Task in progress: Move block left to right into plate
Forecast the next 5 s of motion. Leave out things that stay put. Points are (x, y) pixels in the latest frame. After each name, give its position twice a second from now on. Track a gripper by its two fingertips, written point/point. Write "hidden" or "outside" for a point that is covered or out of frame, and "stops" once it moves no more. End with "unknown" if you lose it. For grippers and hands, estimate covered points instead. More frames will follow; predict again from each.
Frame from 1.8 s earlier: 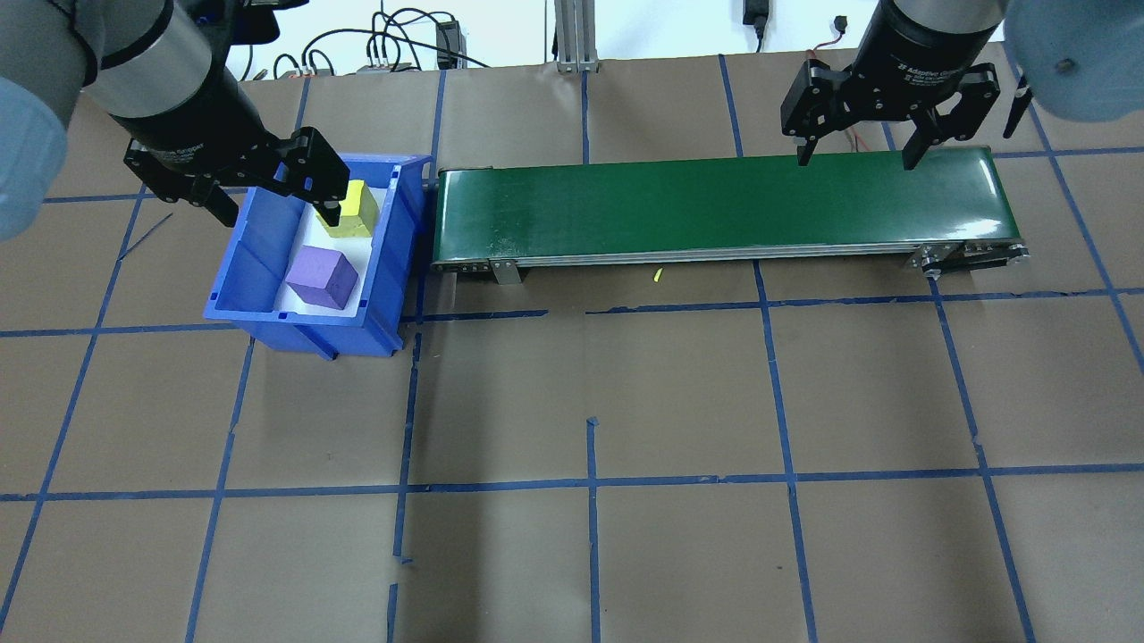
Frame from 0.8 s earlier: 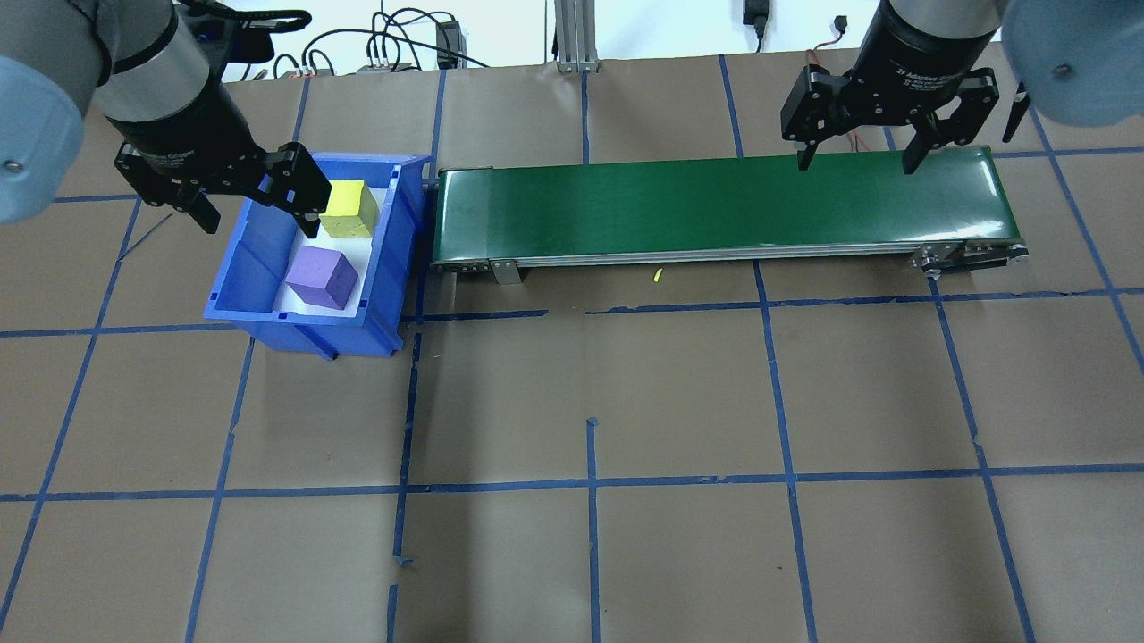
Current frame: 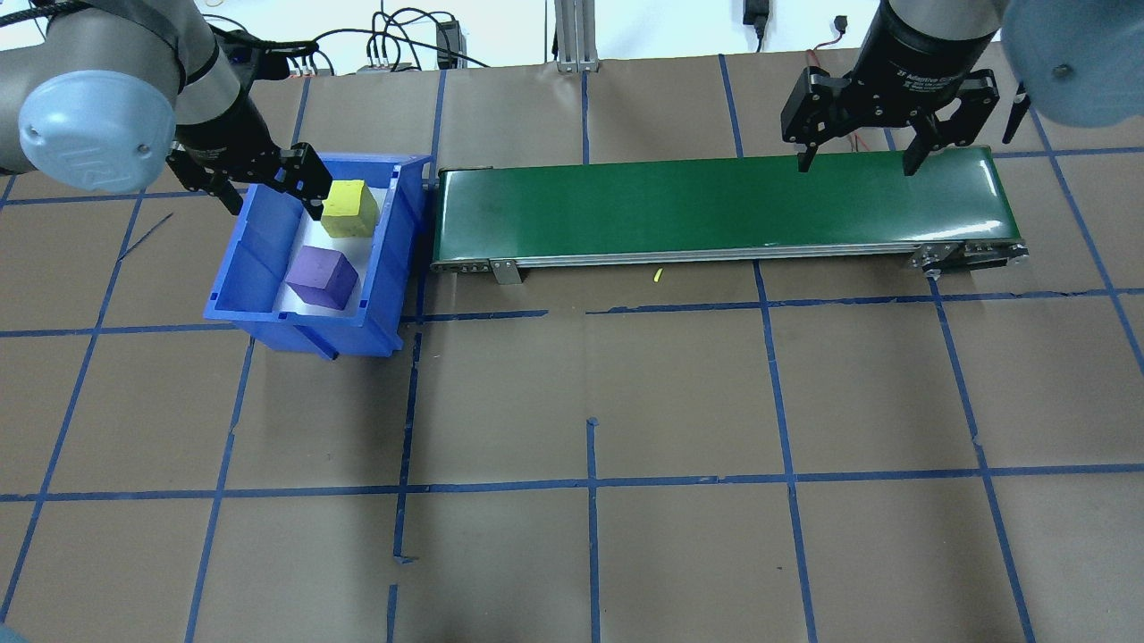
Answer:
purple block: (322, 277) (322, 277) (322, 278) (320, 265) (324, 217) (395, 197) (467, 181) (488, 192) (507, 200) (530, 198) (555, 198)
robot's left gripper: (245, 210)/(318, 216) (279, 239)/(344, 243) (312, 273)/(353, 275) (321, 275)/(339, 275) (317, 221)/(337, 218) (400, 181)/(421, 176) (445, 182)/(488, 173) (446, 197)/(509, 184) (421, 155)/(489, 145) (328, 154)/(396, 152) (305, 185)/(367, 181)

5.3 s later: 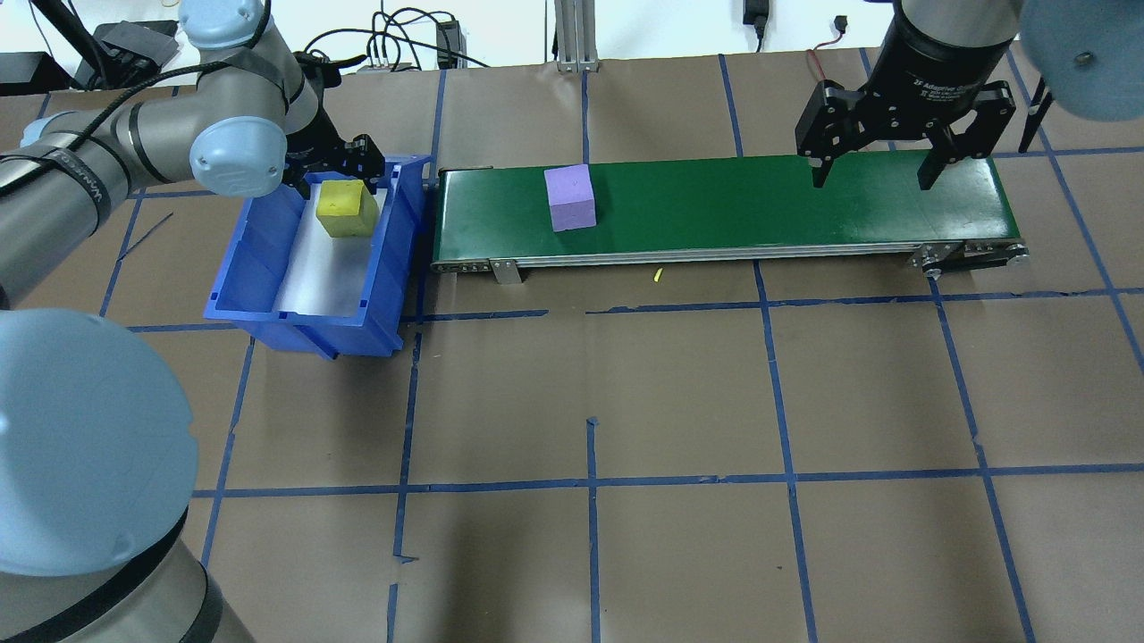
purple block: (570, 197) (595, 197) (612, 196) (640, 194) (666, 193) (687, 192) (710, 191) (739, 191) (763, 189) (786, 189) (802, 189)
yellow block: (349, 209) (347, 207) (337, 190) (361, 174) (427, 179) (457, 191) (476, 198) (499, 200) (522, 200) (546, 198) (561, 198)
robot's left gripper: (316, 194)/(368, 190) (340, 204)/(359, 203) (321, 182)/(342, 180) (360, 170)/(382, 167) (418, 175)/(443, 172) (436, 188)/(485, 181) (431, 186)/(494, 178) (391, 163)/(465, 156) (261, 179)/(354, 170) (220, 195)/(323, 185) (227, 199)/(326, 192)
robot's right gripper: (819, 179)/(918, 182) (822, 165)/(911, 170) (882, 166)/(961, 170) (902, 150)/(969, 158) (892, 138)/(951, 151) (887, 134)/(944, 147) (865, 131)/(922, 144) (797, 127)/(856, 138) (782, 142)/(842, 151) (780, 154)/(840, 163) (783, 168)/(842, 174)

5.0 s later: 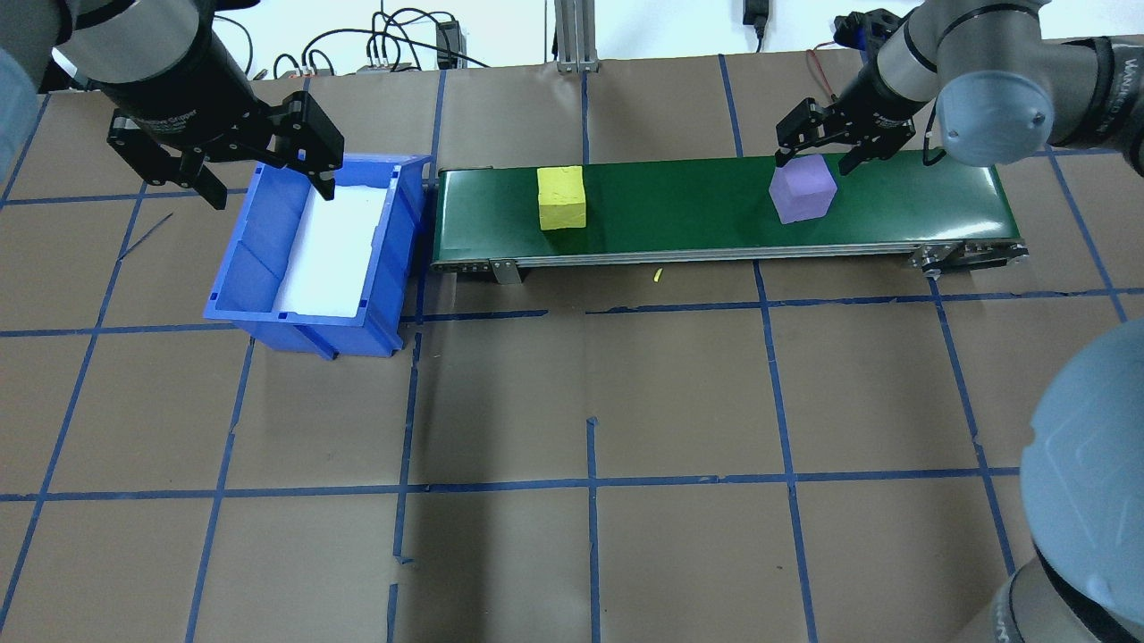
purple block: (803, 189) (832, 189) (865, 188) (1010, 177) hidden hidden hidden hidden hidden hidden hidden
yellow block: (561, 198) (594, 197) (611, 196) (642, 194) (667, 193) (690, 192) (708, 191) (730, 191) (758, 189) (781, 188) (805, 188)
robot's right gripper: (784, 169)/(843, 175) (805, 189)/(844, 190) (861, 190)/(890, 190) (1060, 193)/(1091, 190) outside outside outside outside (1084, 209)/(1141, 191) (929, 175)/(988, 163) (830, 167)/(886, 166)

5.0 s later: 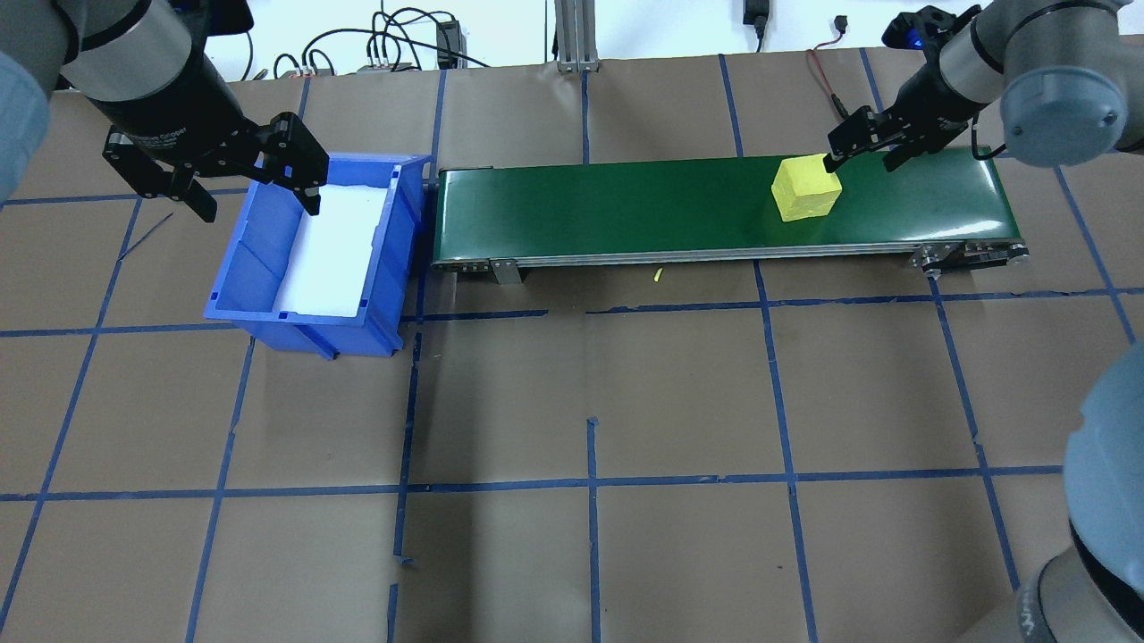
yellow block: (806, 188) (826, 188) (848, 188) (952, 205) (1126, 273) hidden hidden hidden hidden hidden hidden
robot's right gripper: (828, 167)/(884, 167) (806, 187)/(854, 189) (831, 200)/(847, 200) (956, 192)/(974, 191) outside outside outside outside outside outside outside

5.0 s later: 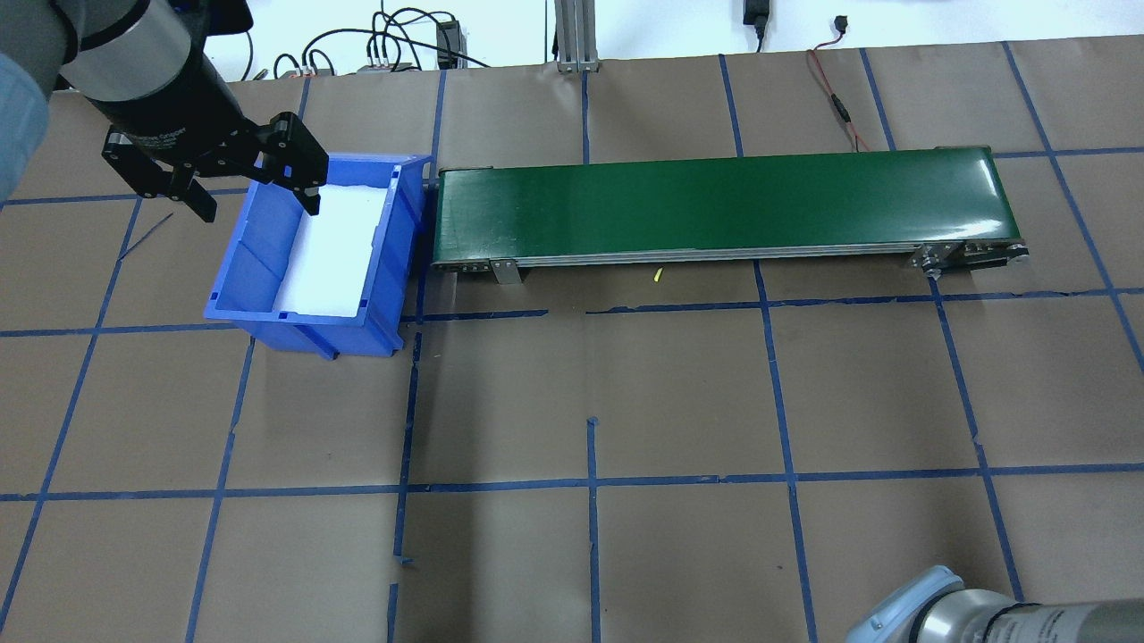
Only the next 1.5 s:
robot's right gripper: outside outside (985, 211)/(1082, 202) (788, 204)/(892, 202)

